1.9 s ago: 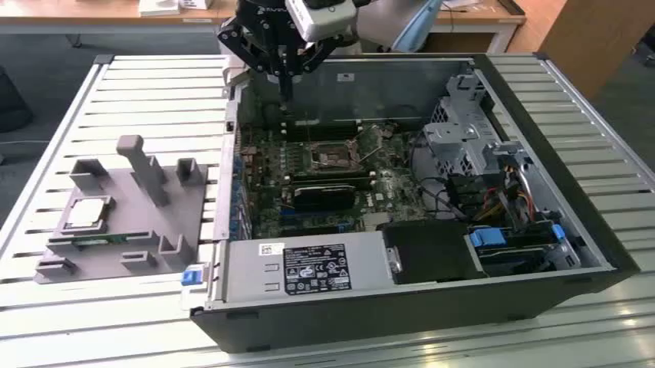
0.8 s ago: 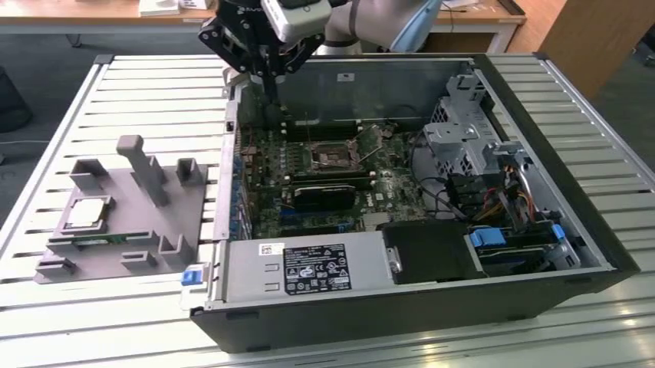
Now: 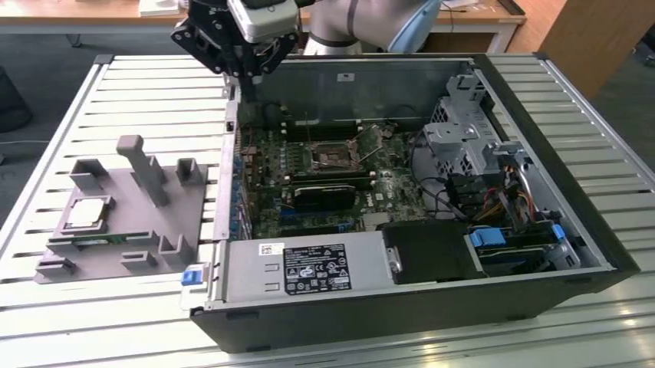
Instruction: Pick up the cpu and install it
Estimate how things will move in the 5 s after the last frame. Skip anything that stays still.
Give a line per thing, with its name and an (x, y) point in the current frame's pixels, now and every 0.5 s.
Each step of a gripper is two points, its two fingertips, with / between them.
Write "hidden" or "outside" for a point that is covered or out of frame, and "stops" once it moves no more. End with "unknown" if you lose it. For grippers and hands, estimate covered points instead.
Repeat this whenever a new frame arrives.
gripper: (254, 106)/(254, 106) (238, 107)/(238, 107) (224, 108)/(224, 108) (212, 108)/(212, 108) (201, 109)/(200, 109) (191, 109)/(191, 109) (182, 109)/(182, 109) (173, 110)/(173, 110) (166, 110)/(166, 110) (159, 111)/(159, 111) (152, 111)/(152, 111)

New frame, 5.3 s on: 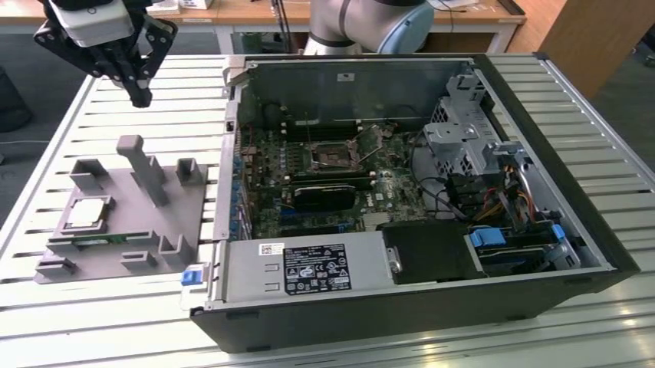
gripper: (147, 111)/(147, 111) (140, 112)/(139, 112) (133, 112)/(132, 112) (125, 112)/(125, 112) (119, 113)/(118, 113) (112, 113)/(112, 113) (106, 113)/(106, 113) (99, 114)/(99, 114) (92, 114)/(92, 114) (85, 114)/(85, 114) (78, 115)/(77, 115)

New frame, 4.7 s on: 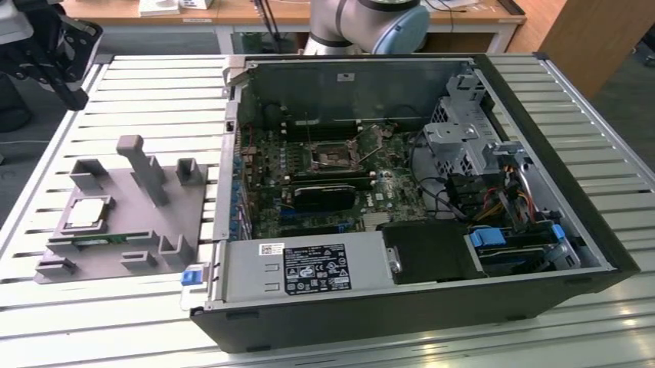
gripper: (82, 114)/(82, 114) (75, 115)/(74, 115) (68, 115)/(67, 115) (60, 115)/(60, 115) (53, 116)/(52, 116) (45, 116)/(45, 116) (38, 116)/(38, 116) (31, 117)/(31, 117) (24, 117)/(24, 117) (17, 117)/(17, 117) (11, 118)/(10, 118)

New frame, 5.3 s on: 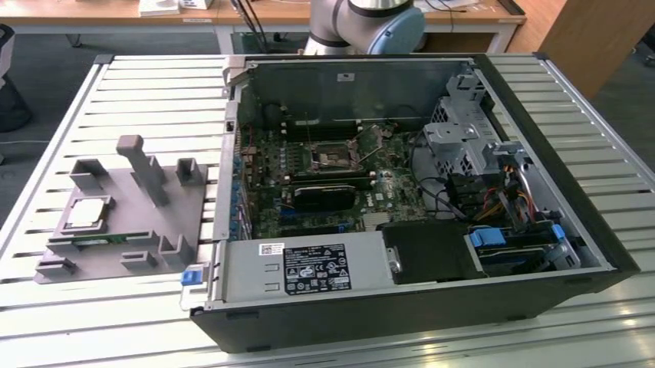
gripper: (6, 118)/(6, 118) outside outside outside outside outside outside outside outside stops

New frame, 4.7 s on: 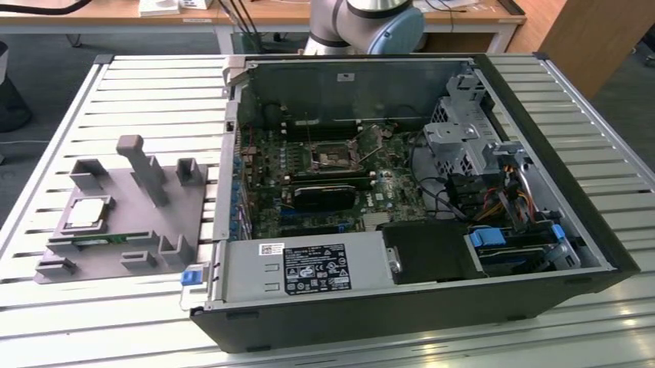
gripper: outside (1, 131)/(1, 131) (3, 133)/(3, 133) (5, 135)/(4, 135) (6, 136)/(5, 136) (7, 137)/(7, 137) (9, 139)/(8, 139) (10, 141)/(10, 141) (12, 143)/(12, 143) (14, 145)/(14, 145) (16, 148)/(16, 148)

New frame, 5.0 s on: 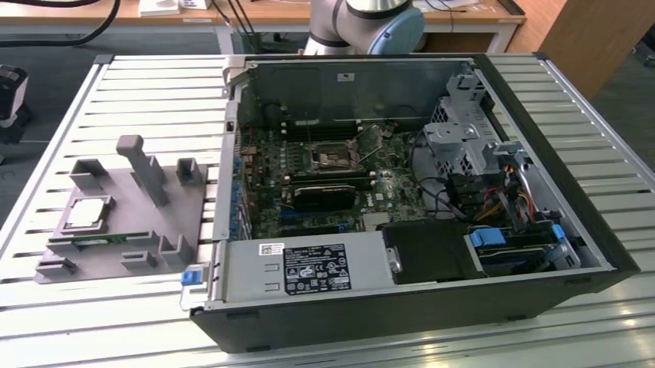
gripper: (16, 148)/(16, 148) (19, 151)/(19, 151) (22, 155)/(21, 155) (24, 157)/(24, 157) (27, 160)/(26, 160) (38, 162)/(21, 162) (46, 163)/(15, 163) (53, 165)/(13, 165) (55, 168)/(15, 168) (57, 170)/(18, 170) (61, 173)/(22, 173)

